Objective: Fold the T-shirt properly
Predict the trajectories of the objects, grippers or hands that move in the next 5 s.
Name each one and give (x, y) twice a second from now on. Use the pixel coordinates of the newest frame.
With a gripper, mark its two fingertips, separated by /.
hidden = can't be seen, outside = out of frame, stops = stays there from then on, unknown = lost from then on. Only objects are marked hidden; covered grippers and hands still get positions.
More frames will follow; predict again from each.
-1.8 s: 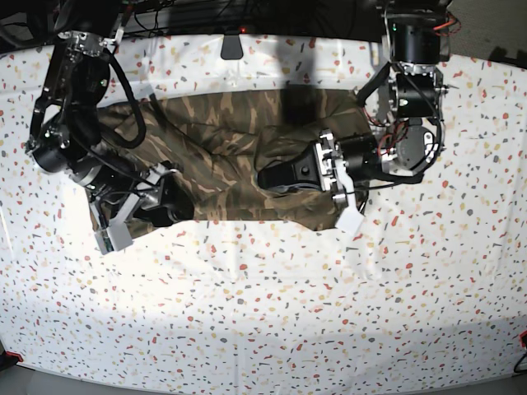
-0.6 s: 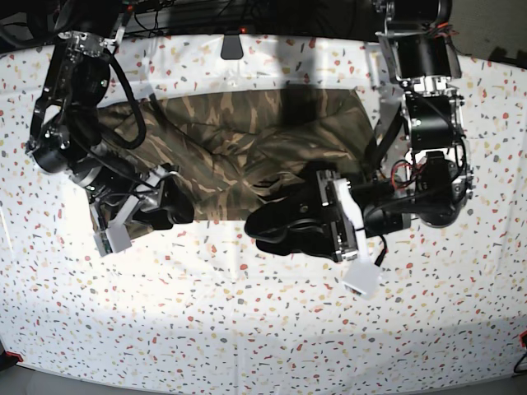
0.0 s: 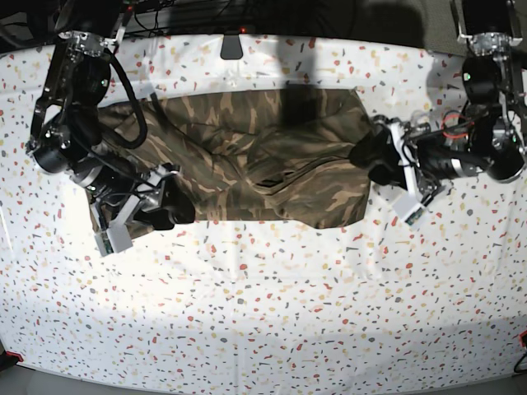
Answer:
robot's left gripper: (371, 173)/(356, 159) (385, 173)/(368, 158) (372, 160)/(356, 144) (373, 163)/(356, 147) (371, 160)/(353, 146) (375, 166)/(356, 153) (371, 158)/(358, 149) (330, 162)/(329, 161) (217, 175)/(216, 174) (204, 192)/(186, 174) (250, 215)/(233, 196)
robot's right gripper: (194, 225)/(176, 234) (194, 225)/(176, 234) (114, 265)/(93, 272) (138, 115)/(118, 124) (148, 90)/(128, 101) (147, 98)/(127, 108) (147, 97)/(127, 108) (150, 98)/(130, 109) (150, 106)/(130, 117) (151, 121)/(131, 132) (151, 125)/(131, 136)

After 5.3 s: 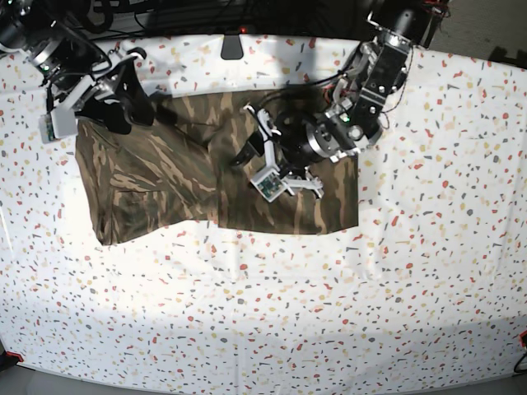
camouflage T-shirt: (220, 162) (220, 162) (220, 162) (220, 162) (220, 162) (220, 162) (240, 175) (260, 188) (291, 200) (302, 201) (306, 201)
robot's left gripper: (251, 180)/(237, 162) (244, 193)/(229, 175) (305, 251)/(284, 231) (285, 240)/(262, 222) (285, 235)/(263, 218) (322, 172)/(302, 157) (333, 164)/(314, 152) (327, 163)/(310, 152) (312, 168)/(294, 158) (313, 167)/(295, 157) (326, 187)/(307, 176)
robot's right gripper: (151, 125)/(131, 136) (147, 149)/(127, 160) (100, 194)/(79, 201) (55, 192)/(36, 187) (90, 190)/(75, 182) (120, 183)/(107, 178) (142, 175)/(141, 175) (172, 222)/(171, 222) (289, 244)/(288, 244) (319, 240)/(317, 241) (320, 241)/(319, 242)

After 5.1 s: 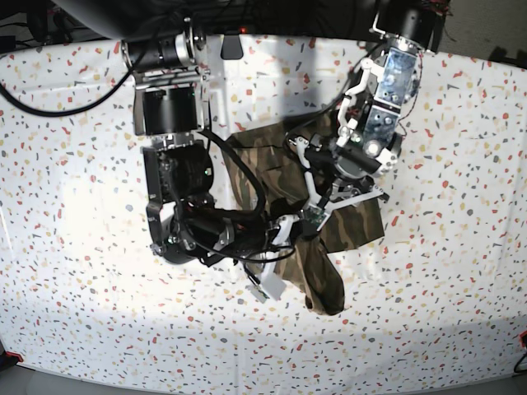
camouflage T-shirt: (306, 201) (315, 202) (325, 204) (325, 202) (325, 199) (325, 199) (325, 196) (328, 192) (326, 184) stops
robot's left gripper: (330, 189)/(312, 178) (381, 198)/(364, 186) (401, 221)/(382, 211) (482, 249)/(462, 245) (485, 241)/(466, 237) (436, 219)/(415, 211) (364, 131)/(342, 124) (379, 150)/(360, 144) (399, 173)/(381, 167) (398, 185)/(380, 179) (418, 205)/(399, 199)
robot's right gripper: (321, 241)/(319, 242) (321, 241)/(320, 242) (325, 242)/(323, 243) (351, 237)/(346, 241) (419, 210)/(408, 223) (341, 303)/(324, 315) (304, 272)/(289, 279) (301, 221)/(287, 228) (294, 168)/(281, 177) (299, 160)/(285, 172) (288, 172)/(274, 185)

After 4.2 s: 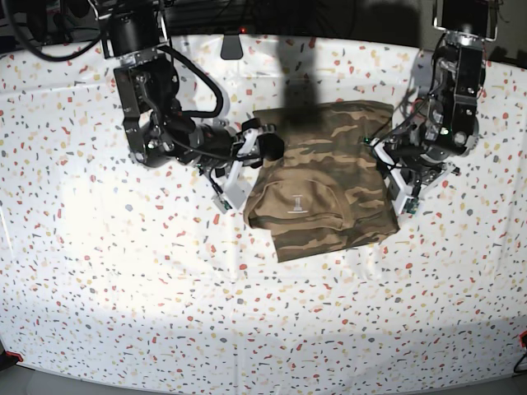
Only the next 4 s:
robot's left gripper: (394, 174)/(376, 167) (400, 193)/(381, 188) (429, 202)/(410, 196) (470, 169)/(450, 163) (482, 41)/(464, 32) outside outside outside unknown
robot's right gripper: (298, 155)/(285, 166) (297, 162)/(284, 174) (269, 185)/(255, 199) (215, 174)/(198, 185) (169, 49)/(151, 61) outside (168, 13)/(155, 13) (186, 9)/(172, 11) unknown

